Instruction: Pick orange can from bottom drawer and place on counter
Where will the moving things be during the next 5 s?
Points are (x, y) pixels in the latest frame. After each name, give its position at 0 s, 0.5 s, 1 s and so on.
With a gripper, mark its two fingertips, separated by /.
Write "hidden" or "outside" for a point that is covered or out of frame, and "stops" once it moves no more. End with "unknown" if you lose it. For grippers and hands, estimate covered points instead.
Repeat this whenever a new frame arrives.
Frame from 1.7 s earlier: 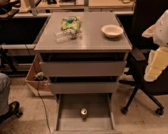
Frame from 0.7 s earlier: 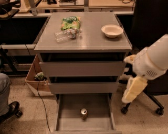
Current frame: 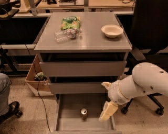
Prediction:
robot gripper: (101, 120)/(102, 84) (100, 121)/(102, 85) (95, 123)/(97, 90) (87, 126)/(91, 97) (84, 127)/(88, 100) (83, 126)/(88, 101) (82, 124)/(87, 101) (81, 123)/(87, 102) (81, 124)/(88, 104) (82, 124)/(89, 105) (81, 120)/(87, 106)

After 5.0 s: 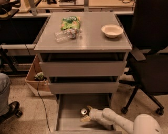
orange soda can: (84, 114) (84, 113) (87, 111) (93, 108) (98, 105) (102, 101) (103, 98) (102, 95) (100, 88) (99, 76) (99, 67)
robot gripper: (81, 120)/(87, 106) (80, 116)/(86, 107) (83, 113)/(88, 106) (88, 110)/(94, 103) (94, 108)/(99, 100) (97, 103)/(102, 95) (98, 100)/(103, 91) (96, 98)/(101, 87) (94, 92)/(98, 80) (93, 80)/(97, 67) (94, 71)/(98, 58)

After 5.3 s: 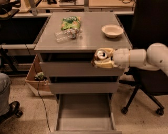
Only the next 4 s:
orange soda can: (99, 58) (99, 44) (99, 36) (98, 32) (96, 33) (95, 34) stops
robot gripper: (94, 63)/(98, 50) (94, 48)/(99, 35) (94, 38)/(99, 26) (93, 33)/(100, 22) (92, 35)/(98, 24) (93, 42)/(97, 24) (93, 44)/(97, 24) (104, 43)/(111, 21) (119, 41)/(131, 16)

